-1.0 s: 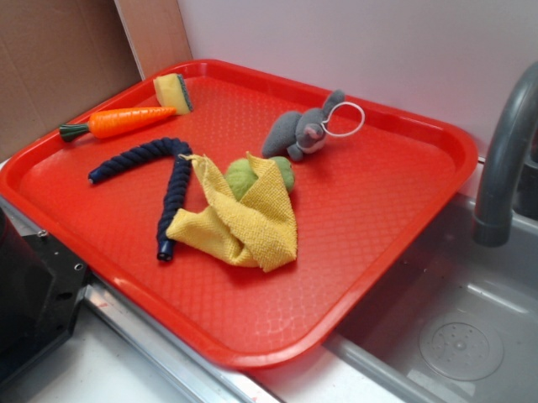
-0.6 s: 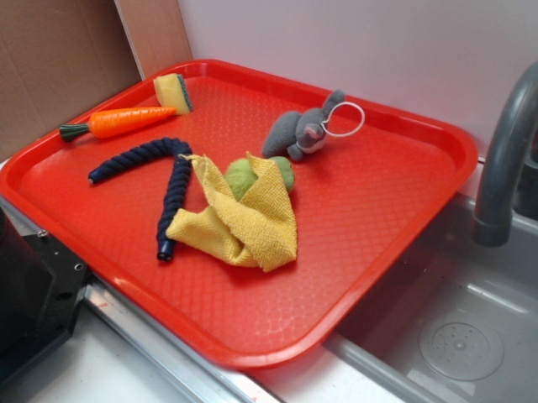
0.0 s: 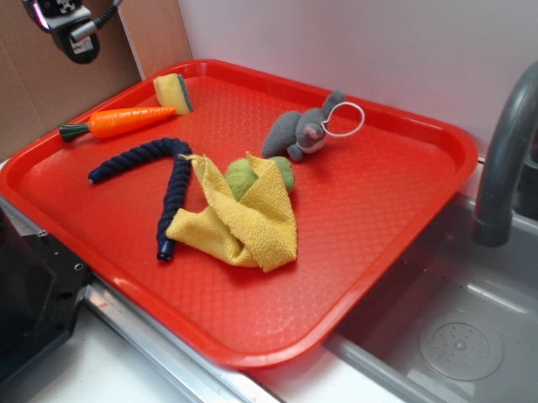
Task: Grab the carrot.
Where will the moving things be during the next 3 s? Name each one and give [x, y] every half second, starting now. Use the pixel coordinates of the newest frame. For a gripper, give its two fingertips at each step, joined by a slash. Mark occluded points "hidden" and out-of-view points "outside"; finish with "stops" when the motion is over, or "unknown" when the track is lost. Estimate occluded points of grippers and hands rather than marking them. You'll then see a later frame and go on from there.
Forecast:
orange toy carrot: [116, 123] [116, 123] [116, 123] [114, 126] [109, 131] [103, 136] [105, 139]
robot's right gripper: [67, 30]/[93, 54] [67, 30]/[92, 54] [93, 85]/[115, 107] [122, 120]/[142, 144] [124, 104]/[145, 127] [125, 125]/[149, 147] [119, 138]/[140, 152]

